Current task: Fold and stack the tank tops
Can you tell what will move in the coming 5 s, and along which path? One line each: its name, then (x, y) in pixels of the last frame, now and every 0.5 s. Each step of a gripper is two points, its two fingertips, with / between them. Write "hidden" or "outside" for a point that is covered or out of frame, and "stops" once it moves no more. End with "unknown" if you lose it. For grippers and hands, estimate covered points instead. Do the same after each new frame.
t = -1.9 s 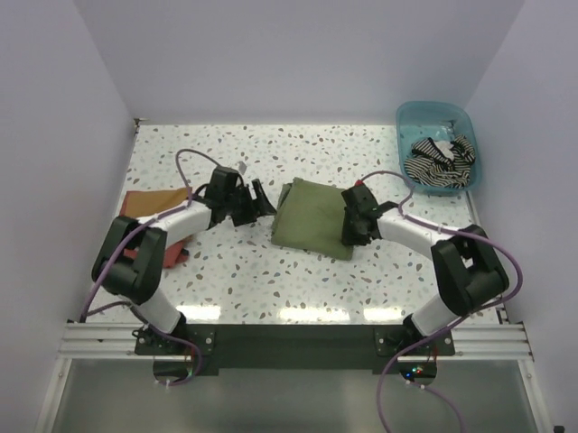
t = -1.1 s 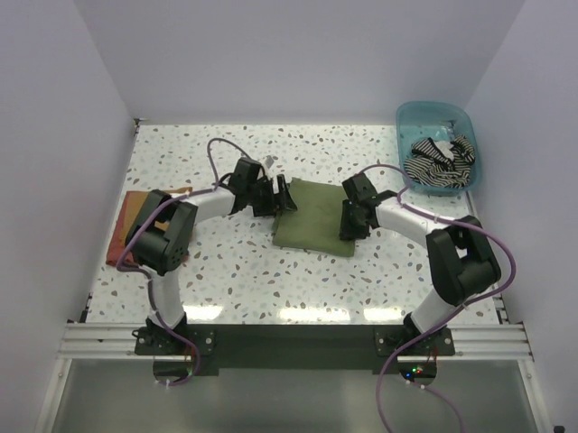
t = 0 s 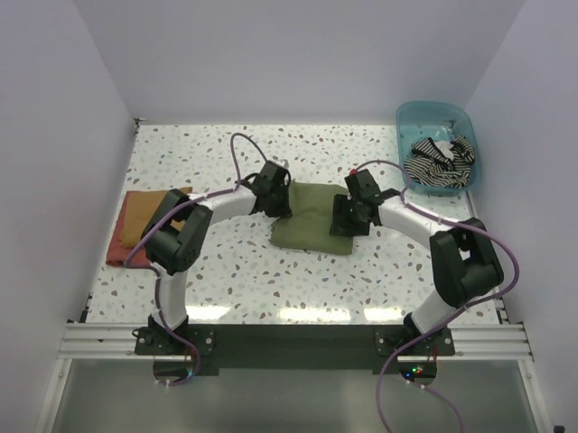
olive green folded tank top: (312, 217) (254, 229) (221, 224) (199, 212) (183, 208) (169, 206) (166, 211) (161, 212) stops
robot's left gripper: (288, 215)/(288, 215) (227, 226)/(227, 226) (195, 207)/(195, 207) (181, 187)/(181, 187) (164, 177)/(164, 177) (142, 185)/(142, 185) (130, 210)/(130, 210) (105, 203)/(124, 195) (138, 172)/(162, 162) (257, 195)/(281, 197) (270, 213)/(291, 217)
robot's right gripper: (331, 232)/(348, 234) (327, 224)/(345, 227) (326, 223)/(344, 225) (325, 223)/(343, 225) (325, 223)/(343, 225) (324, 222)/(342, 224) (322, 222)/(339, 224) (322, 225)/(340, 227) (323, 224)/(341, 226) (374, 137)/(395, 144) (450, 156)/(472, 170)

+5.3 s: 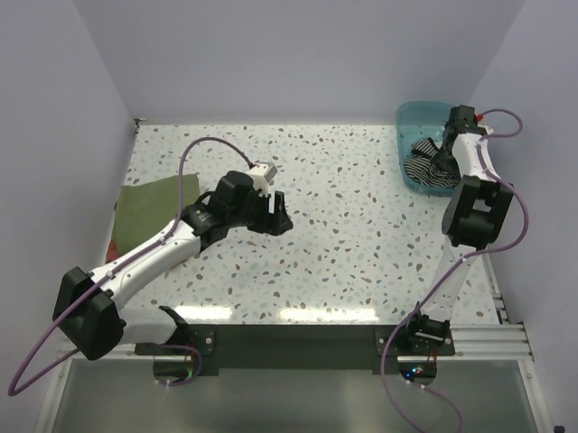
black and white striped tank top: (440, 163) (440, 163) (440, 163) (440, 163) (431, 146) (407, 101) (359, 149) (303, 226) (304, 226) (303, 226) (289, 226)
robot's left gripper: (272, 220)/(292, 225) (271, 224)/(290, 230) (271, 225)/(290, 231) (271, 225)/(290, 231) (271, 224)/(290, 230) (256, 210)/(276, 213) (243, 201)/(264, 200) (267, 267)/(281, 267) (285, 251)/(303, 248) (266, 245)/(271, 244) (255, 240)/(255, 240)
robot's right gripper: (444, 170)/(461, 181) (450, 175)/(452, 177) (458, 167)/(473, 177) (453, 180)/(464, 187) (458, 167)/(458, 167) (424, 66)/(424, 66) (354, 167)/(362, 171) (344, 226)/(362, 229) (315, 222)/(333, 219) (292, 224)/(311, 220) (309, 230)/(310, 230)

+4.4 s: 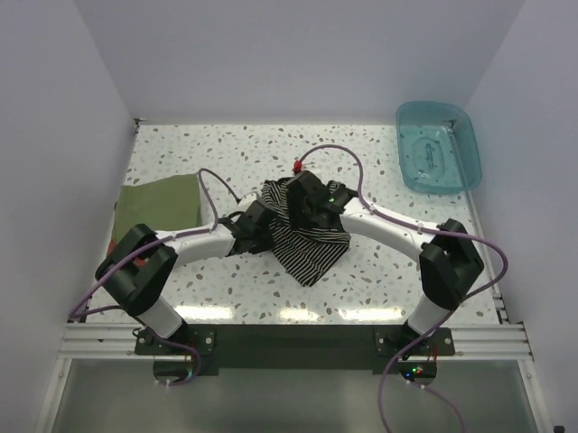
black and white striped tank top: (305, 226) (291, 226) (282, 226) (283, 226) (283, 226) (283, 226) (282, 226) (281, 227) (283, 227) (285, 226) (291, 215)
robot's left gripper: (267, 246)/(273, 244) (258, 241)/(258, 241) (240, 234)/(247, 231) (270, 255)/(280, 253) (271, 268)/(282, 266) (270, 271)/(278, 270) (262, 252)/(262, 252) (239, 263)/(239, 263) (238, 265)/(238, 265) (239, 266)/(239, 266) (230, 250)/(230, 250)
robot's right gripper: (295, 223)/(313, 219) (306, 230)/(309, 230) (340, 250)/(342, 250) (330, 228)/(334, 228) (338, 228)/(342, 228) (340, 231)/(343, 231) (314, 227)/(316, 227) (271, 231)/(283, 230) (271, 230)/(289, 230) (284, 227)/(286, 227) (309, 220)/(309, 220)

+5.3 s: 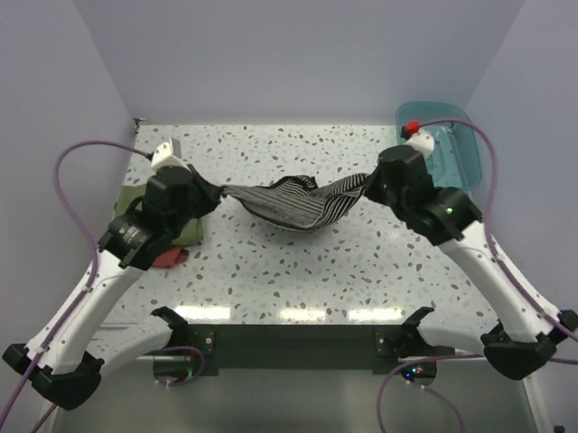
black and white striped tank top: (296, 202) (312, 168) (293, 175) (300, 93) (314, 183) (321, 210) (324, 214) (326, 218) stops
robot's left gripper: (220, 189)/(220, 189) (176, 102)/(176, 102) (243, 61)/(243, 61) (213, 48)/(213, 48) (244, 241)/(244, 241) (243, 263)/(243, 263) (245, 254)/(245, 254) (237, 265)/(248, 259) (217, 186)/(227, 179) (197, 160)/(205, 152) (202, 168)/(210, 161)
robot's right gripper: (366, 180)/(366, 180) (455, 121)/(456, 121) (355, 92)/(355, 92) (377, 75)/(377, 75) (368, 255)/(368, 255) (386, 271)/(386, 271) (399, 258)/(399, 258) (393, 257)/(409, 268) (303, 262)/(311, 261) (247, 276)/(252, 275) (246, 281)/(253, 280)

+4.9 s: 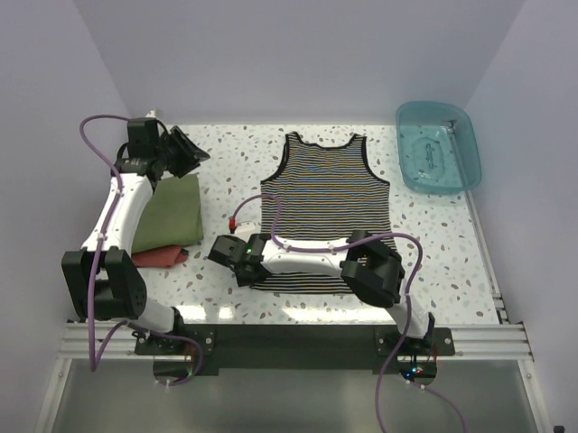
black and white striped tank top: (326, 218) (326, 218) (331, 222) (333, 224) (333, 225) (322, 225) (286, 225) (297, 222) stops
robot's left gripper: (200, 163)/(208, 156) (207, 179)/(214, 172) (242, 198)/(254, 192) (256, 208)/(266, 203) (263, 201)/(268, 199) (251, 202)/(251, 202) (219, 191)/(219, 191) (256, 181)/(256, 181) (272, 185)/(272, 185) (271, 180)/(285, 175) (276, 185)/(284, 183)
robot's right gripper: (247, 280)/(253, 279) (249, 286)/(255, 284) (277, 293)/(277, 293) (280, 295)/(280, 295) (283, 292)/(283, 292) (280, 295)/(280, 295) (235, 293)/(235, 293) (286, 286)/(286, 286) (297, 291)/(297, 291) (309, 286)/(320, 287) (300, 284)/(307, 282)

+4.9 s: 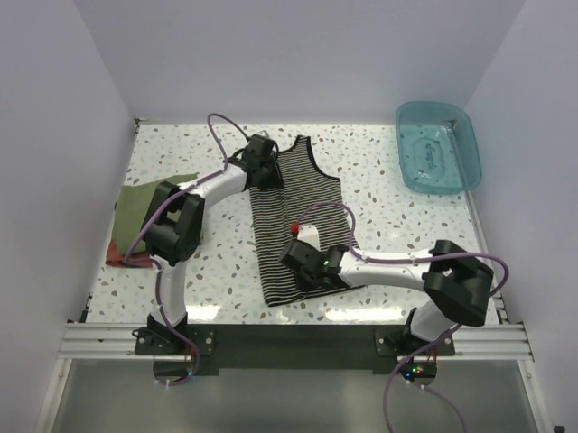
black and white striped tank top: (302, 223) (287, 239) (284, 241) (284, 241) (284, 241) (284, 241) (291, 238) (294, 237) (297, 238) (301, 237) (302, 235)
robot's left gripper: (276, 185)/(284, 182) (265, 173)/(273, 170) (275, 185)/(284, 183) (316, 274)/(328, 279) (329, 312)/(342, 319) (329, 318)/(334, 321) (339, 312)/(342, 313) (339, 311)/(347, 316) (344, 313)/(344, 314) (346, 312)/(346, 312) (319, 308)/(319, 308)
robot's right gripper: (299, 281)/(307, 279) (257, 306)/(269, 301) (316, 217)/(331, 221) (340, 210)/(348, 212) (339, 206)/(342, 207) (340, 206)/(340, 206) (348, 204)/(348, 204) (350, 204)/(350, 204) (350, 204)/(350, 204) (360, 205)/(360, 205) (344, 195)/(344, 195)

